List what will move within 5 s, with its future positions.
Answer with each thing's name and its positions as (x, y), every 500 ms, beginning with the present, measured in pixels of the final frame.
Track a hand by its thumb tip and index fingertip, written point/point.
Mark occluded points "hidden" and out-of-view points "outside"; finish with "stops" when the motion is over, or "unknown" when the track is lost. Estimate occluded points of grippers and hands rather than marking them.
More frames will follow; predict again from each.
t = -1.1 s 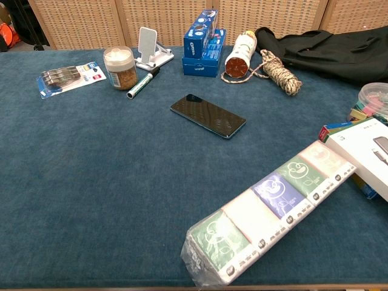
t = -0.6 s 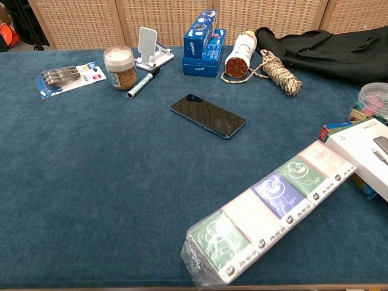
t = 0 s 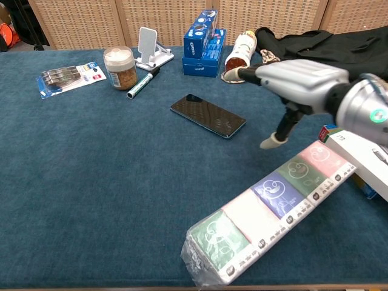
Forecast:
teal smartphone with black screen: (208, 116) (208, 116) (208, 116) (208, 116) (207, 121) (207, 132) (210, 135) (210, 135) (210, 135) (211, 132) (212, 121)
right robot hand: (263, 146)/(226, 76) (232, 143)/(202, 85) (216, 141)/(192, 85) (202, 140)/(186, 91) (196, 143)/(184, 97) (196, 147)/(178, 100) (198, 144)/(172, 94) (196, 147)/(168, 107) (198, 151)/(169, 113) (204, 148)/(176, 116) (207, 129)/(187, 116)

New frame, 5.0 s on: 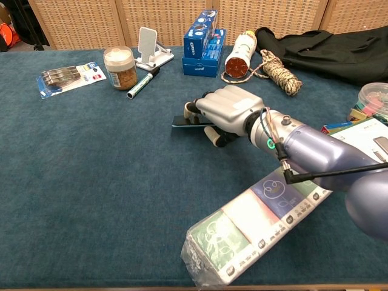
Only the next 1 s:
teal smartphone with black screen: (212, 121) (209, 101) (209, 99)
right robot hand: (207, 129)/(187, 116) (200, 93)/(187, 87) (218, 87)/(201, 64)

